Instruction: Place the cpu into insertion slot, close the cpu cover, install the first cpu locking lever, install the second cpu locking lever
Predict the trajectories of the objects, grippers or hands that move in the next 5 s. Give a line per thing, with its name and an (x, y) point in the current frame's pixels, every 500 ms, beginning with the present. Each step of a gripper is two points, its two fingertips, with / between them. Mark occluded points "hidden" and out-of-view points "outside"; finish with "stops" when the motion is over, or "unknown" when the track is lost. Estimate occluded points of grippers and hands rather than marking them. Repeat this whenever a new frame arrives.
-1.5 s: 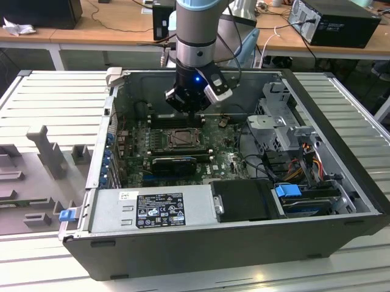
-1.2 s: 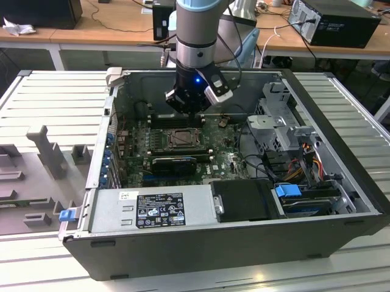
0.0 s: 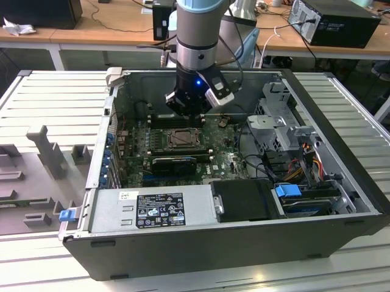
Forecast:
gripper: (191, 126)/(191, 126) (191, 124)/(191, 124) (192, 126)/(191, 126) (192, 131)/(192, 131) (193, 134)/(192, 134) (193, 138)/(192, 138) (190, 141)/(190, 141) (183, 142)/(182, 142) (181, 145)/(181, 145) (178, 145)/(178, 145) (175, 145)/(174, 145)

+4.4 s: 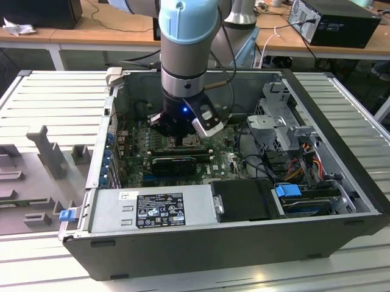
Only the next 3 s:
gripper: (179, 145)/(179, 145) (176, 145)/(175, 145) (172, 146)/(172, 146) (171, 149)/(171, 149) (169, 150)/(169, 150) stops

